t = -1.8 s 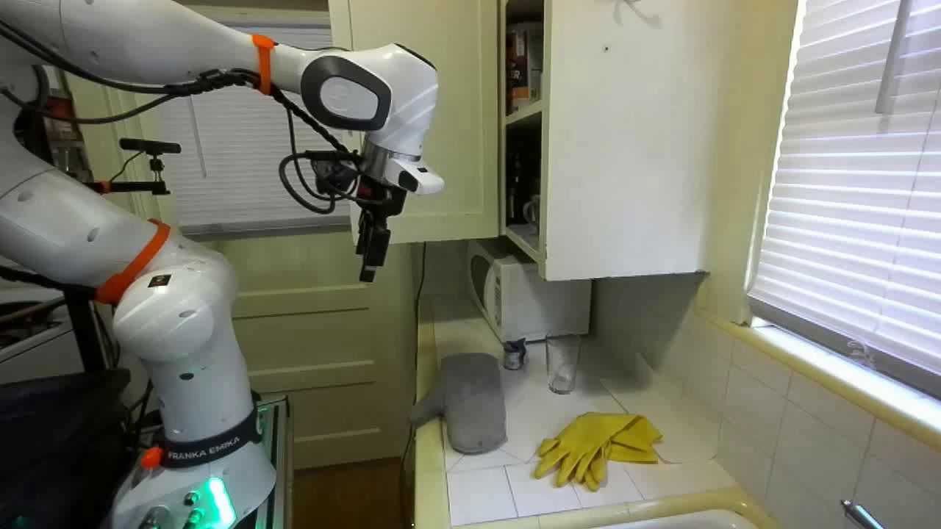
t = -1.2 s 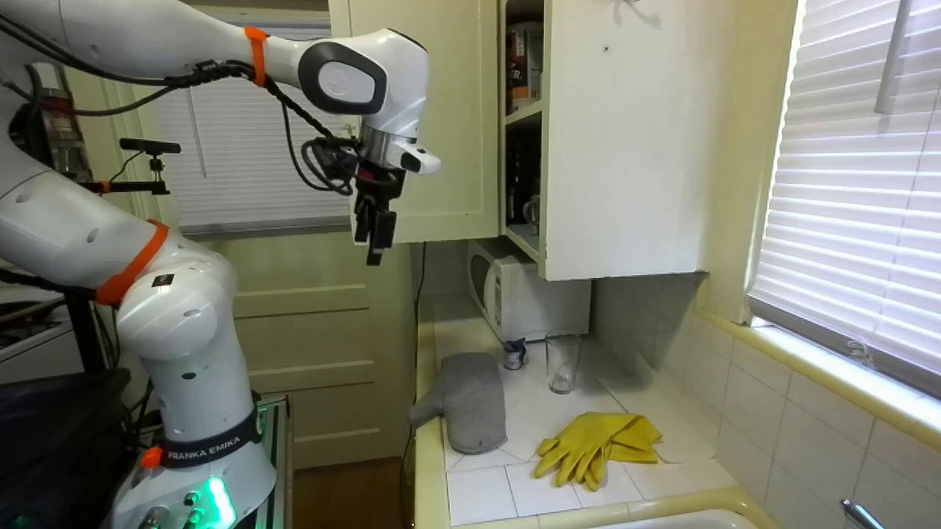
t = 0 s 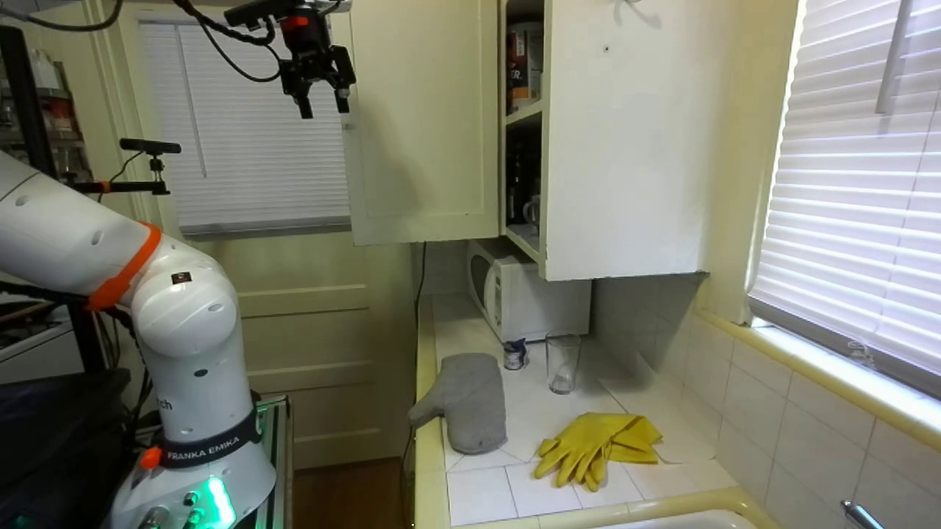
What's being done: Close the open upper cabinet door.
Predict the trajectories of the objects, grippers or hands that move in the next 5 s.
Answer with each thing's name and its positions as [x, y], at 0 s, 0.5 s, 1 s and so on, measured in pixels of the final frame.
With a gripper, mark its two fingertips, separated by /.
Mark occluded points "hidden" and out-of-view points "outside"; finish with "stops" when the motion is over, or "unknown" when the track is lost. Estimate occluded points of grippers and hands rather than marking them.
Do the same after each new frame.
gripper: [347, 114]/[313, 120] [350, 66]/[313, 80] [322, 3]/[285, 24] outside/[266, 15] [301, 13]/[287, 24] outside outside outside outside outside outside

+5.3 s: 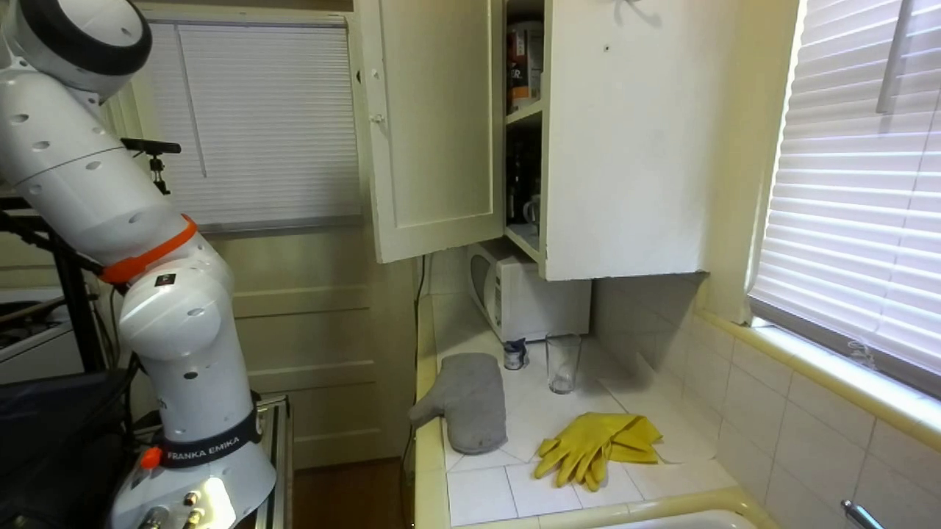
cream cabinet door with green knob: [435, 121] [451, 122] [466, 123] [471, 124] [477, 124] [482, 125] [488, 126] [497, 126] [511, 126] [519, 126] [522, 126]
gripper: outside outside outside outside outside outside outside outside outside [532, 5]/[532, 5] [539, 7]/[539, 8]

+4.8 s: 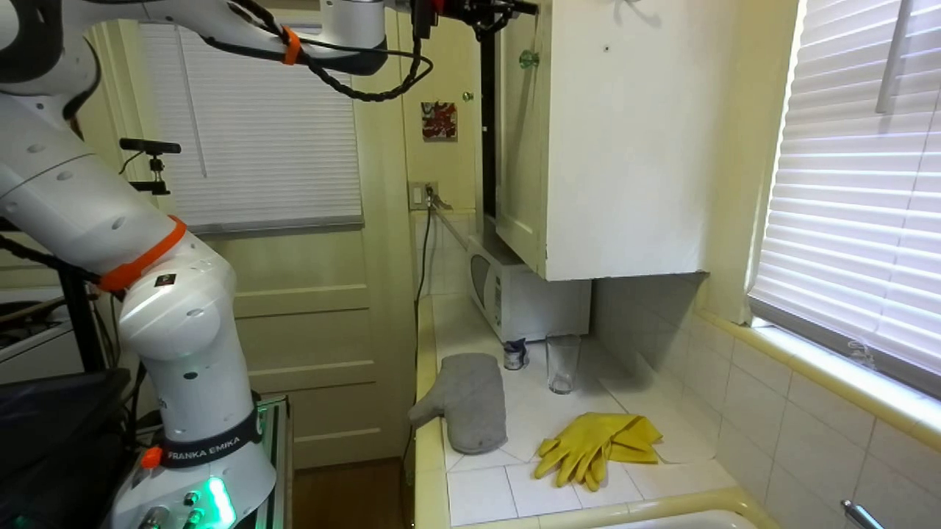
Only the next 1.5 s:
gripper: [537, 7]/[537, 8] [538, 9]/[538, 9] [483, 12]/[482, 14] [429, 10]/[413, 34]

